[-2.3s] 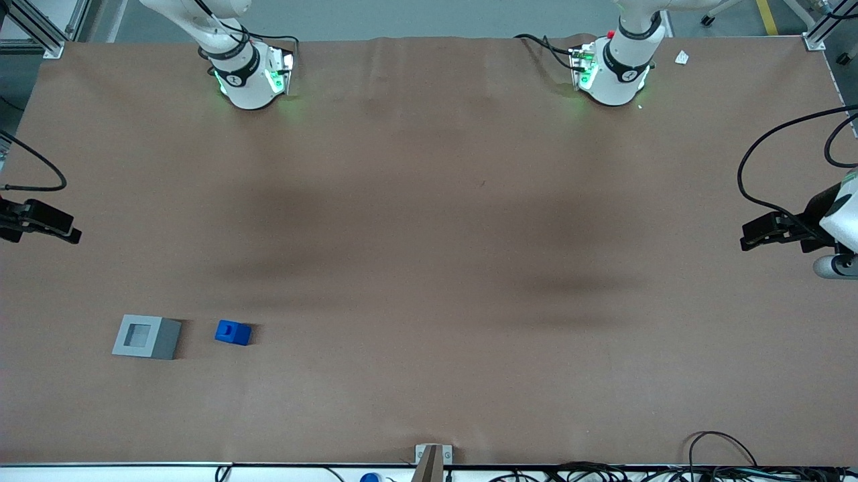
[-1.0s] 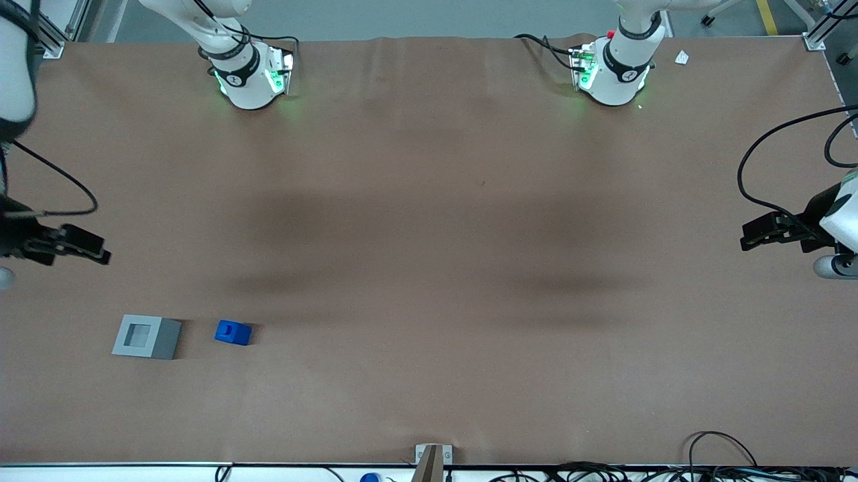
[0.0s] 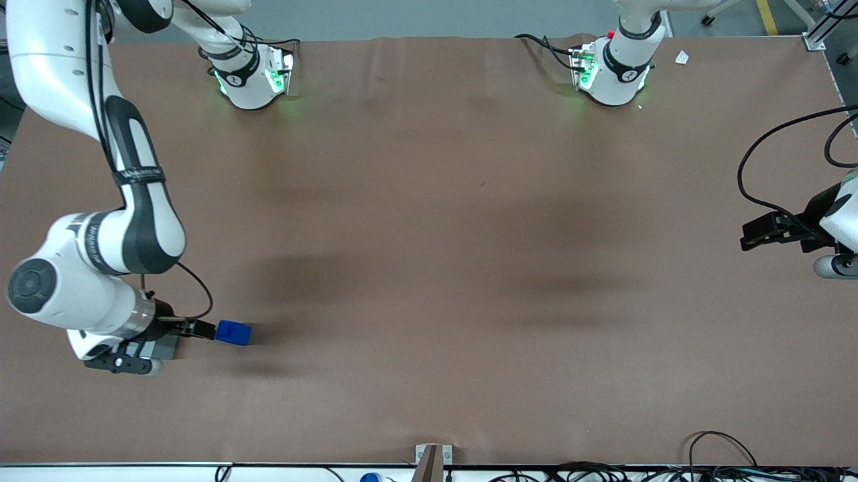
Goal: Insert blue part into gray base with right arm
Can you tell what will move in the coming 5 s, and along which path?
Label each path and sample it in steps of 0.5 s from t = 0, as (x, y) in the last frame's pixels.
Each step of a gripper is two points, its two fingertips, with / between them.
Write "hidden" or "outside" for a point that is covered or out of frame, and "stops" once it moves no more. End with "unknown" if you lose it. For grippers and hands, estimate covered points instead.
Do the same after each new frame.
small blue block: (233, 332) (233, 332) (233, 332) (233, 332) (233, 332) (234, 332) (235, 332) (230, 332) (195, 334) (159, 335) (131, 336)
gripper: (175, 331)/(213, 335) (193, 334)/(230, 337) (203, 335)/(239, 341) (211, 334)/(247, 340) (209, 333)/(245, 339) (207, 334)/(239, 340) (213, 334)/(238, 339) (221, 334)/(239, 338) (190, 329)/(211, 333) (130, 337)/(151, 341) (109, 339)/(130, 342)

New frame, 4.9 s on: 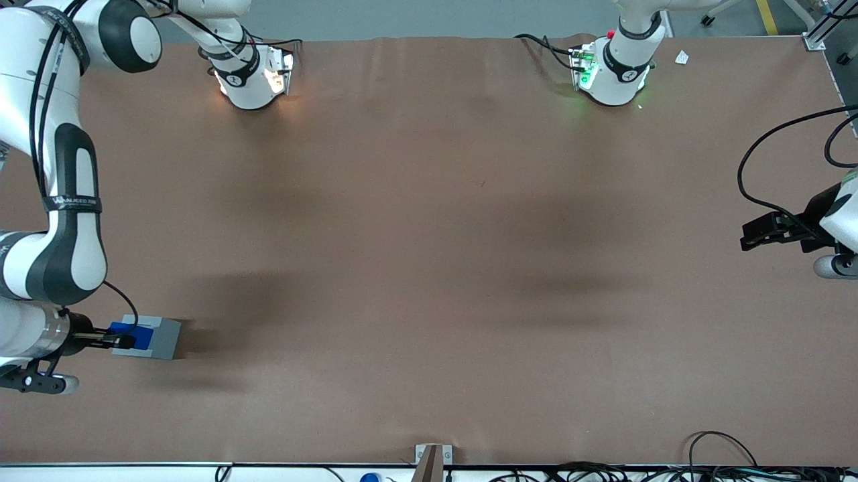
gripper: (111, 340)/(133, 343) (109, 342)/(130, 345) (108, 343)/(130, 345) (110, 340)/(131, 341) (109, 338)/(131, 339) (111, 338)/(132, 339) (101, 340)/(130, 343) (97, 341)/(134, 345) (69, 328)/(110, 331) (16, 285)/(63, 288) (7, 222)/(61, 223)

